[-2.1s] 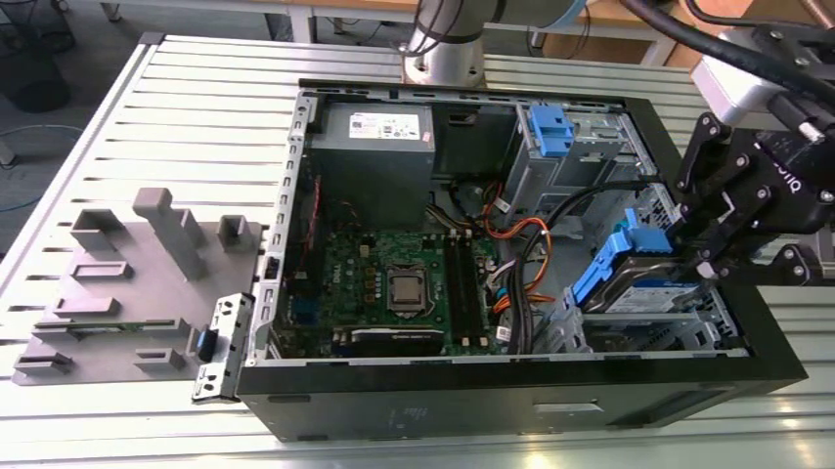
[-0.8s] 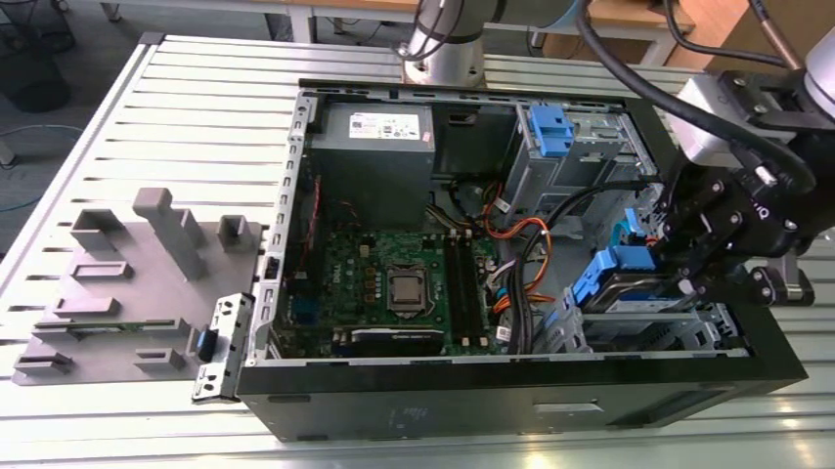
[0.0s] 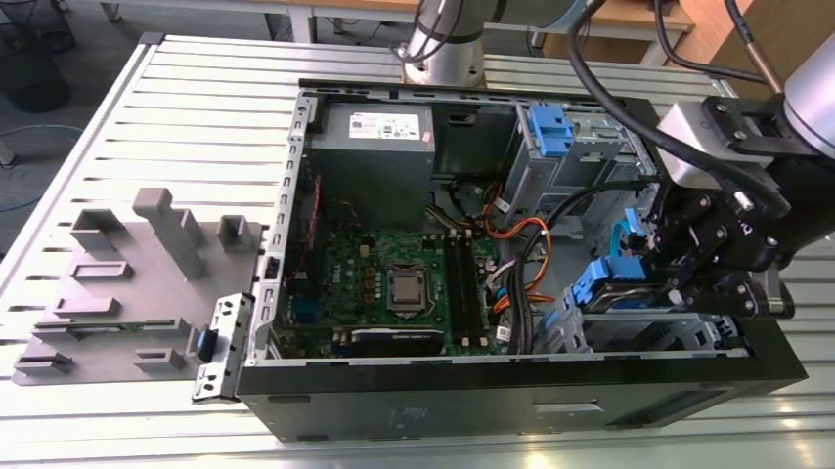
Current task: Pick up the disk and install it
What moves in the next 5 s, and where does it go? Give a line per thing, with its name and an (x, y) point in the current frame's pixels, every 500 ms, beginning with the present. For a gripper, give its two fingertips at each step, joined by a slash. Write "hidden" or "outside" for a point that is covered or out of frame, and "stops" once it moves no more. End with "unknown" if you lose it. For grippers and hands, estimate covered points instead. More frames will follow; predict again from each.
gripper: (648, 274)/(658, 301) (643, 280)/(653, 307) (639, 287)/(648, 313) (635, 293)/(644, 319) (634, 294)/(643, 320) (634, 294)/(643, 320) (634, 294)/(643, 320) (633, 291)/(644, 323) (634, 290)/(645, 322) (641, 282)/(653, 315) (644, 279)/(656, 312)

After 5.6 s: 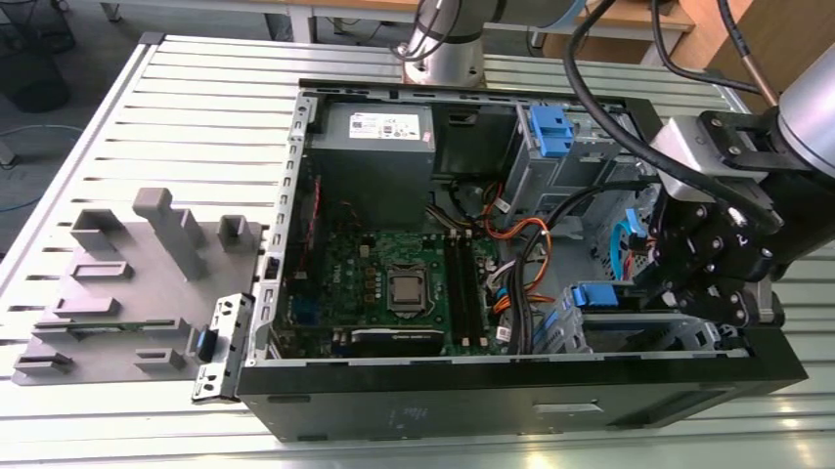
gripper: (645, 281)/(655, 309) (649, 292)/(651, 297) (650, 294)/(650, 295) (650, 294)/(651, 295) (650, 295)/(650, 295) (646, 294)/(646, 294) (641, 298)/(642, 299) stops

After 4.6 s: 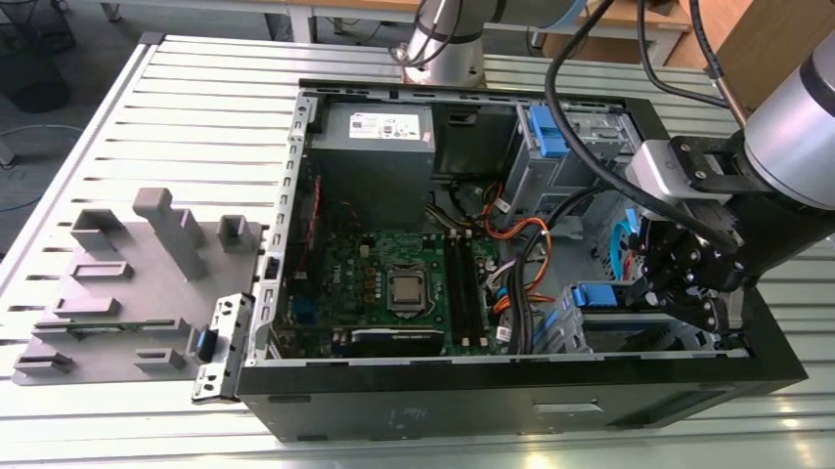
gripper: (638, 302)/(638, 303) (639, 300)/(640, 301) (644, 295)/(645, 296) (651, 289)/(651, 290) (652, 288)/(652, 289) (653, 287)/(653, 288) (653, 287)/(653, 287) (651, 283)/(651, 283) (649, 279)/(650, 280) (652, 275)/(652, 276) (658, 269)/(658, 269)

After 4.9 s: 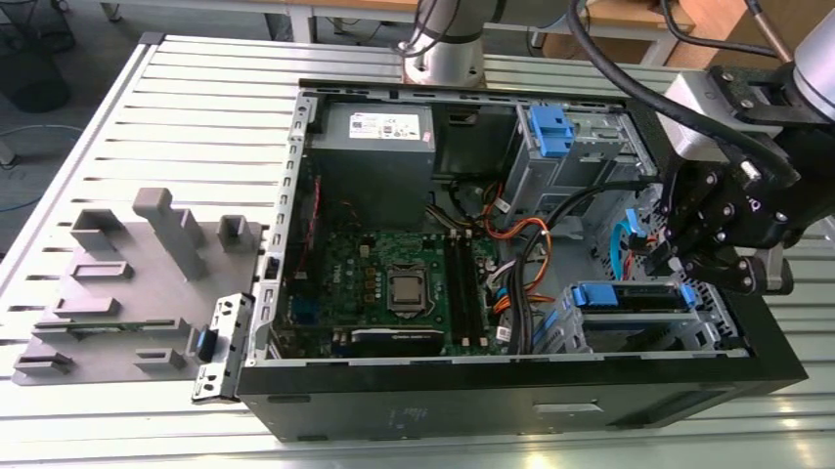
gripper: (657, 269)/(657, 270) (658, 267)/(658, 268) (654, 260)/(654, 261) (650, 252)/(651, 253) (647, 248)/(647, 249) (643, 242)/(643, 242) (642, 239)/(642, 239) (641, 235)/(641, 235) (644, 234)/(645, 234) stops

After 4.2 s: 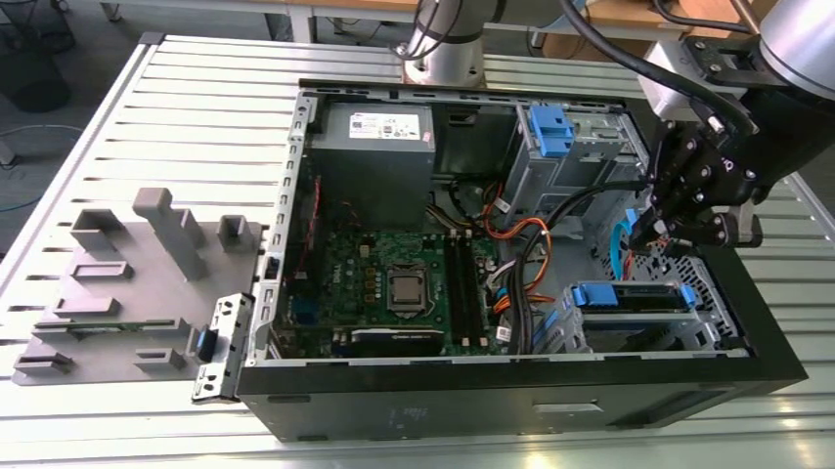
gripper: (644, 234)/(645, 234) (644, 232)/(645, 236) (641, 225)/(648, 244) (639, 227)/(646, 246) (635, 231)/(642, 250) (635, 233)/(641, 252) (635, 234)/(641, 252) (637, 240)/(639, 245) (637, 240)/(639, 245) (637, 240)/(639, 246) (639, 246)/(642, 252)

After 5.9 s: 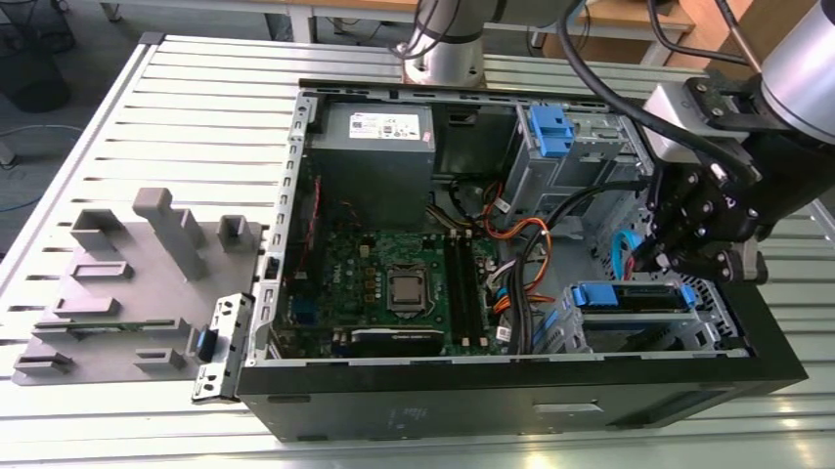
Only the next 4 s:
gripper: (645, 260)/(648, 266) (647, 265)/(649, 271) (648, 271)/(651, 277) (648, 275)/(651, 281) stops

